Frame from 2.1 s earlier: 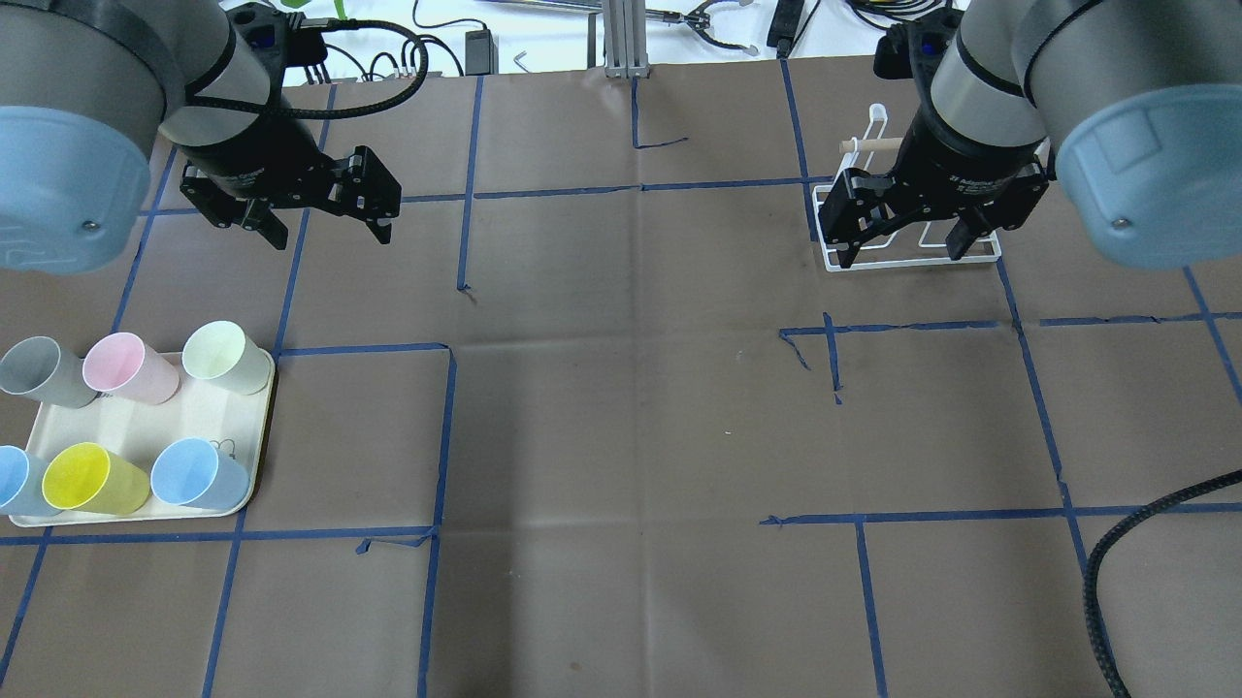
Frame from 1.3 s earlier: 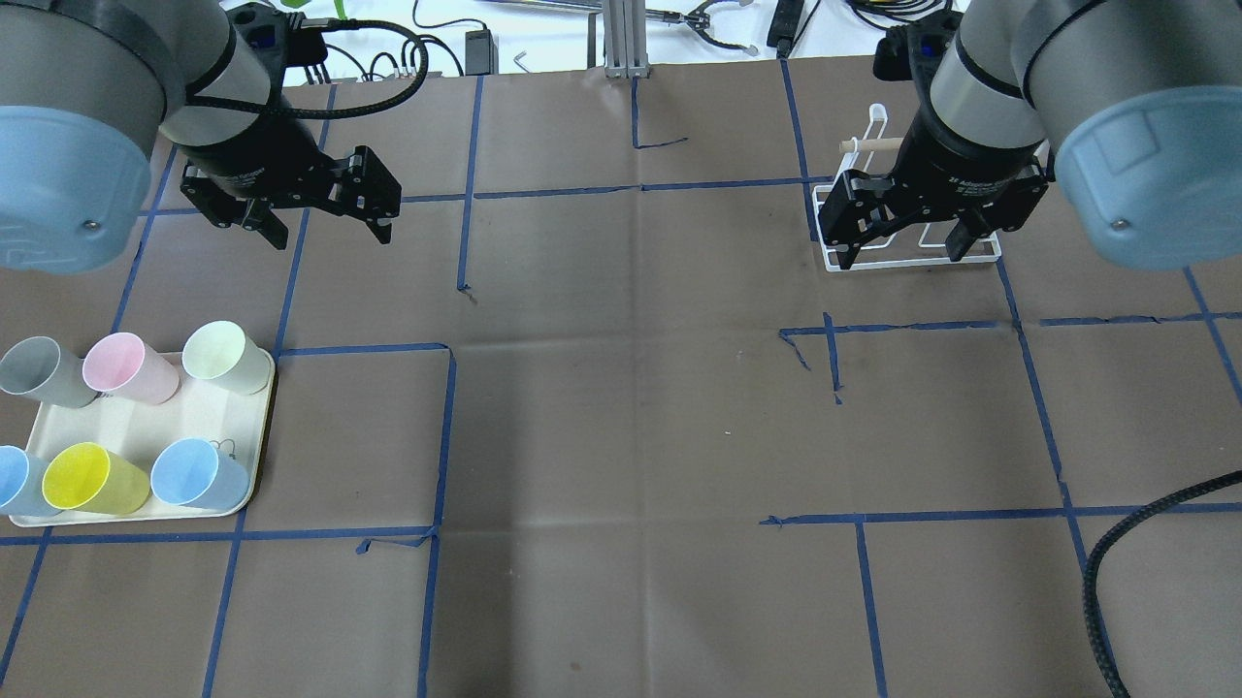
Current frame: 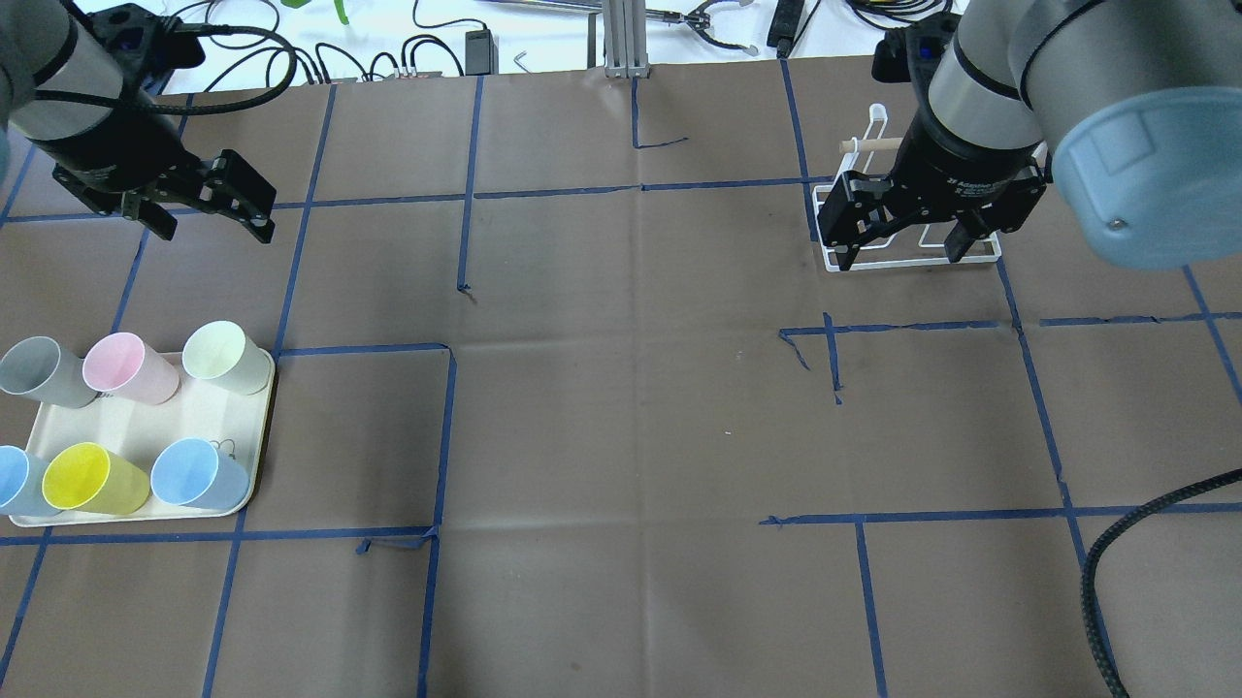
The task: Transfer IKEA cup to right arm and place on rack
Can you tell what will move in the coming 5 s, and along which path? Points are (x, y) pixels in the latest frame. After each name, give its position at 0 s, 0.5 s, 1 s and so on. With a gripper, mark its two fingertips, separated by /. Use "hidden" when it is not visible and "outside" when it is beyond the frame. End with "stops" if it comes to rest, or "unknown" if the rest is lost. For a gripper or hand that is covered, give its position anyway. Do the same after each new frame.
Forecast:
white plastic cup: (227, 359) (227, 359) (227, 359) (227, 359) (227, 359) (227, 359) (227, 359) (221, 359) (192, 331) (153, 272) (182, 209)
robot's left gripper: (170, 232)/(261, 235) (125, 246)/(211, 253) (167, 279)/(246, 286) (190, 307)/(263, 311) (206, 336)/(274, 337) (216, 355)/(284, 354) (215, 361)/(273, 359) (244, 352)/(248, 352) (215, 322)/(217, 322) (157, 255)/(159, 255) (206, 194)/(208, 194)
robot's right gripper: (844, 263)/(943, 257) (844, 264)/(943, 257) (844, 264)/(942, 257) (844, 263)/(942, 257) (843, 262)/(941, 255) (841, 260)/(938, 254) (826, 250)/(921, 246) (781, 210)/(868, 214) (729, 152)/(808, 170) (705, 129)/(771, 171) (699, 110)/(742, 179)

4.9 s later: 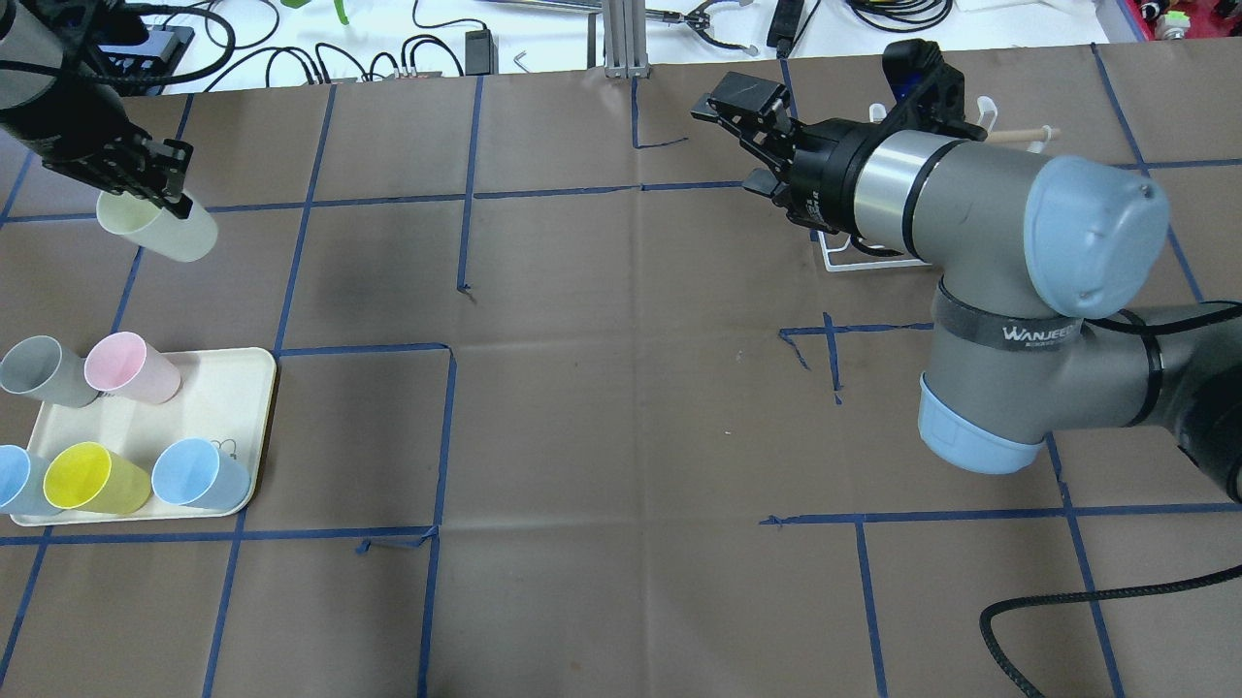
white plastic cup: (157, 223) (312, 137) (425, 91) (504, 140) (564, 171) (580, 182) (582, 188) (582, 188) (582, 188) (581, 187) (591, 179)
robot's left gripper: (186, 206)/(188, 206) (328, 122)/(330, 122) (431, 86)/(432, 86) (511, 155)/(512, 156) (575, 197)/(576, 198) (584, 207)/(585, 208) (587, 213)/(588, 215) (587, 213)/(588, 215) (587, 212)/(588, 214) (586, 209)/(587, 211) (582, 201)/(588, 207)
robot's right gripper: (700, 110)/(746, 177) (675, 133)/(707, 204) (682, 120)/(696, 199) (702, 110)/(709, 193) (678, 127)/(676, 214) (652, 155)/(651, 241) (633, 146)/(631, 235) (605, 141)/(605, 228) (594, 139)/(596, 222) (591, 145)/(592, 213) (589, 146)/(591, 209)

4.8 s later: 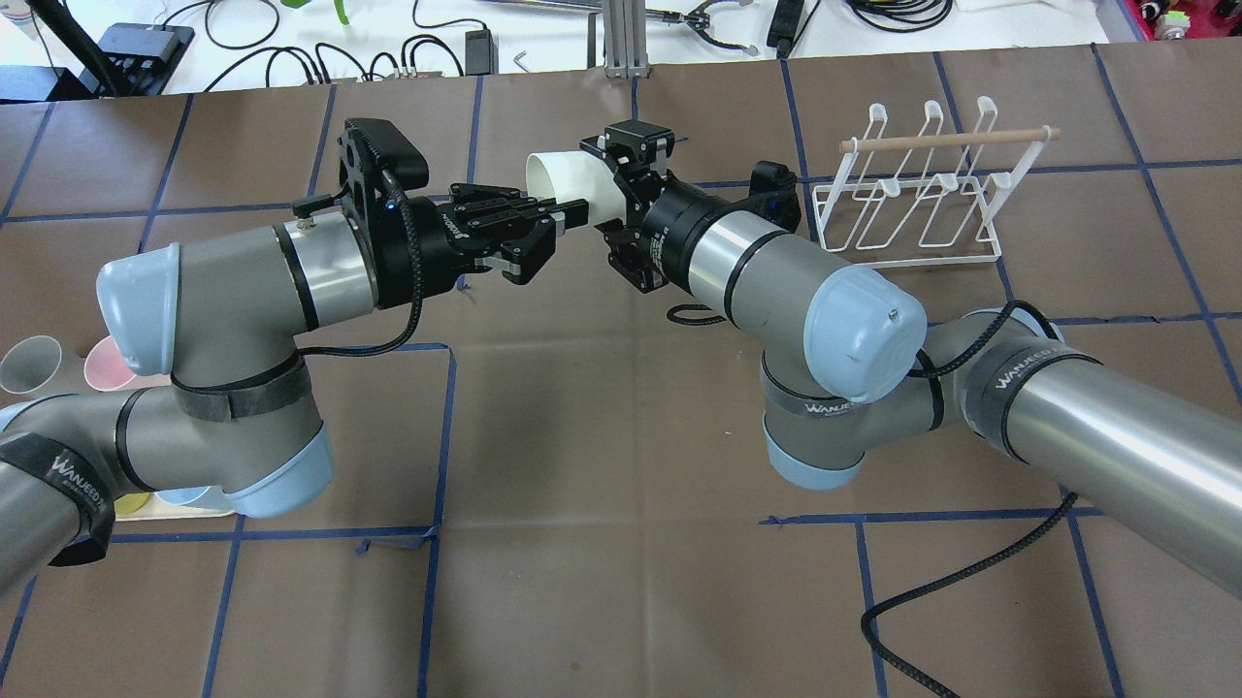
white plastic cup: (580, 186) (605, 169) (630, 152) (655, 135) (728, 98) (805, 65) (875, 55) (892, 63) (893, 82) (885, 107) (877, 131)
robot's left gripper: (584, 205)/(588, 207) (563, 191)/(593, 214) (486, 163)/(545, 199) (379, 138)/(448, 160) (295, 128)/(373, 133) (264, 144)/(354, 136) (239, 221)/(338, 207) (171, 294)/(275, 295) (73, 414)/(172, 421) (99, 462)/(190, 467) (156, 473)/(236, 476)
robot's right gripper: (590, 146)/(591, 209) (588, 144)/(590, 208) (595, 129)/(596, 192) (665, 90)/(667, 151) (726, 51)/(748, 99) (799, 18)/(843, 40) (852, 28)/(903, 32) (870, 43)/(923, 39) (868, 52)/(920, 48) (863, 73)/(914, 70) (849, 82)/(918, 78)

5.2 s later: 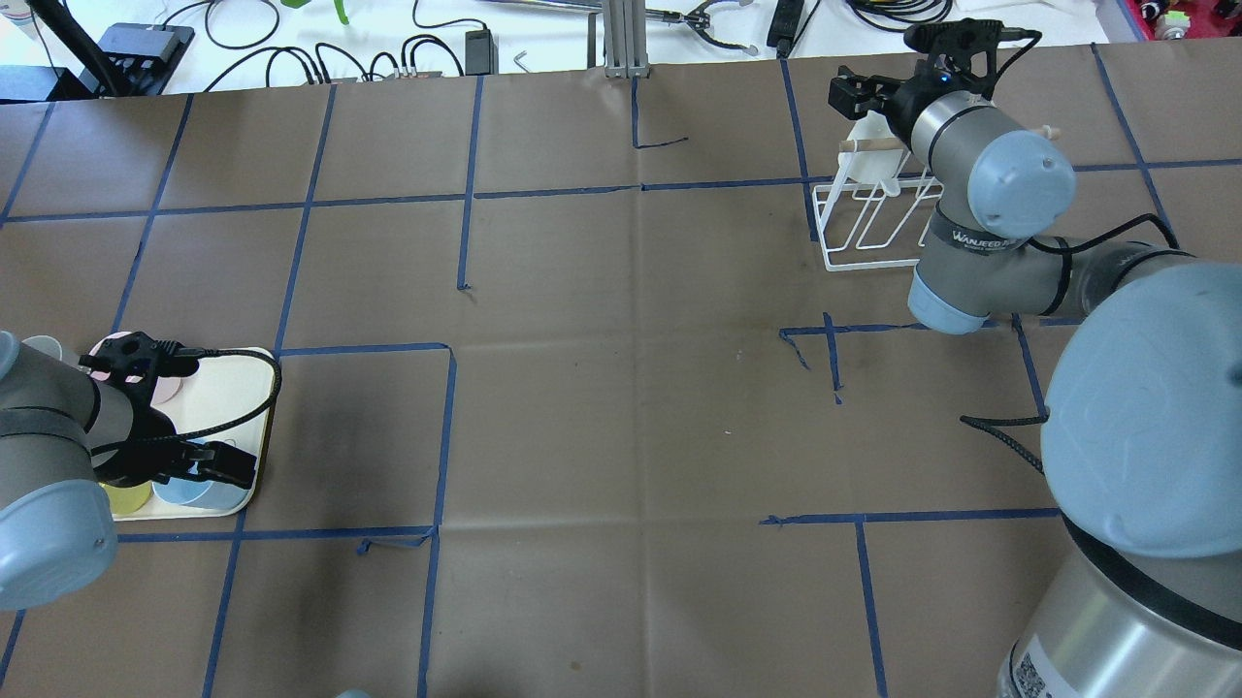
light blue plastic cup: (200, 475) (200, 475) (200, 475) (167, 444) (69, 333) (129, 182) (269, 62) (424, 71) (516, 112) (561, 147) (588, 169)
robot's left gripper: (171, 475)/(247, 478) (188, 477)/(260, 480) (200, 474)/(251, 476) (190, 438)/(192, 438) (76, 327)/(78, 327) (106, 167)/(108, 167) (280, 40)/(281, 40) (438, 66)/(439, 67) (547, 147)/(548, 148) (584, 176)/(585, 178) (592, 196)/(593, 198)
robot's right gripper: (844, 74)/(915, 69) (838, 34)/(914, 30) outside/(917, 20) (835, 19)/(898, 66) (798, 44)/(823, 122) (792, 43)/(782, 135) (783, 56)/(767, 149) (783, 61)/(767, 153) (756, 85)/(745, 175) (709, 128)/(705, 217) (678, 134)/(674, 226)

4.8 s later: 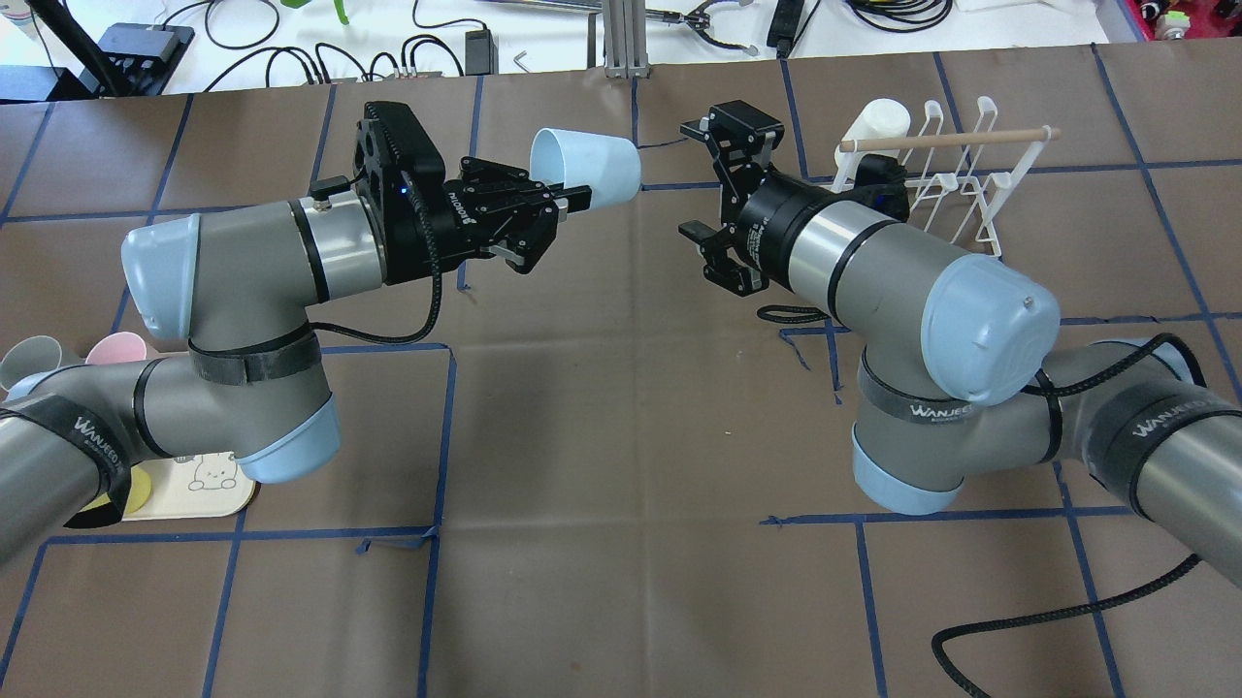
light blue plastic cup: (586, 167) (590, 172) (594, 177) (593, 177) (592, 178) (592, 178) (592, 178) (595, 177) (654, 147) (759, 96) (867, 49)
robot's left gripper: (589, 191)/(590, 193) (596, 199)/(597, 201) (598, 200)/(599, 202) (598, 200)/(600, 202) (598, 200)/(600, 202) (598, 199)/(599, 201) (588, 187)/(604, 206) (544, 166)/(591, 213) (442, 140)/(497, 175) (350, 132)/(421, 137) (301, 139)/(386, 127)
robot's right gripper: (690, 131)/(687, 222) (664, 138)/(659, 230) (632, 130)/(631, 222) (614, 126)/(616, 217) (604, 131)/(606, 220) (596, 142)/(599, 209) (595, 143)/(598, 209) (597, 142)/(600, 208) (637, 112)/(641, 177) (751, 51)/(770, 109) outside/(894, 44)

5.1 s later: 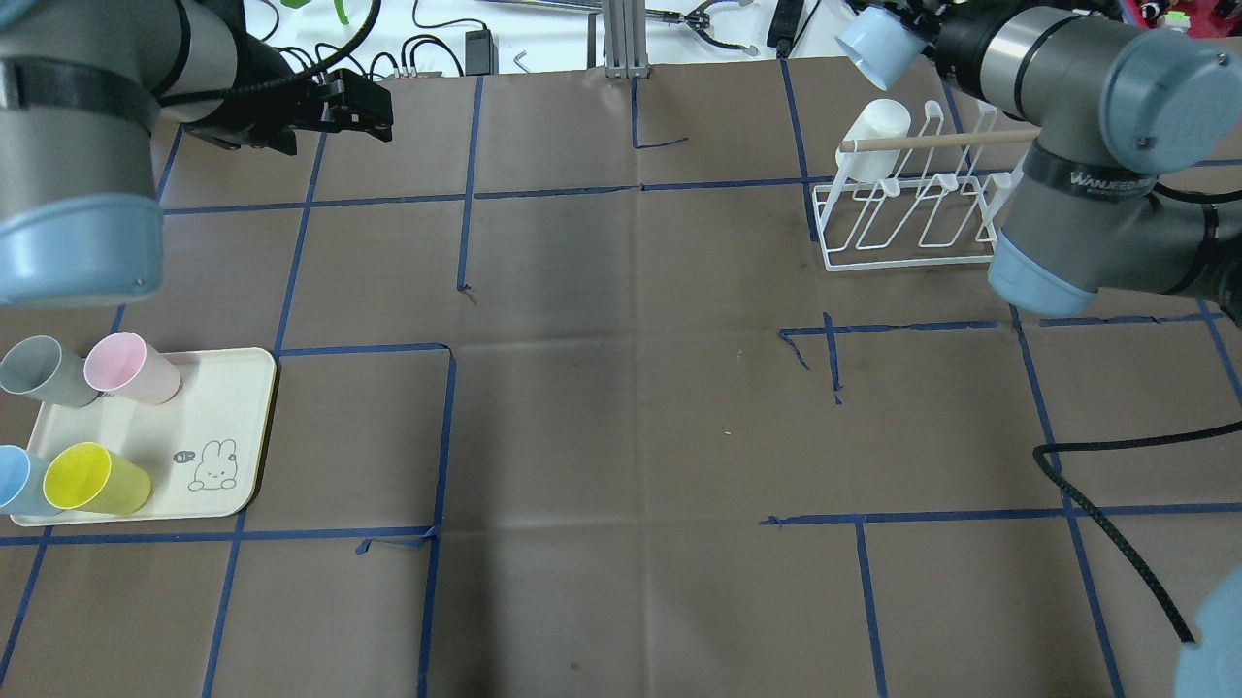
light blue plastic cup: (883, 43) (971, 25) (1011, 27) (1019, 46) (1022, 66) (1022, 75) (1019, 79) (1016, 81) (1004, 81) (993, 88) (977, 113)
robot's left gripper: (296, 148)/(384, 135) (275, 249)/(373, 238) (281, 278)/(379, 267) (281, 271)/(379, 261) (280, 261)/(378, 251) stops
robot's right gripper: outside/(912, 38) outside/(1006, 7) outside (990, 31)/(1047, 27) (993, 52)/(1048, 49) (994, 58)/(1049, 55) (991, 62)/(1046, 59) (988, 61)/(1043, 58) (975, 62)/(1030, 59) (965, 73)/(1018, 70) (959, 76)/(1029, 73)

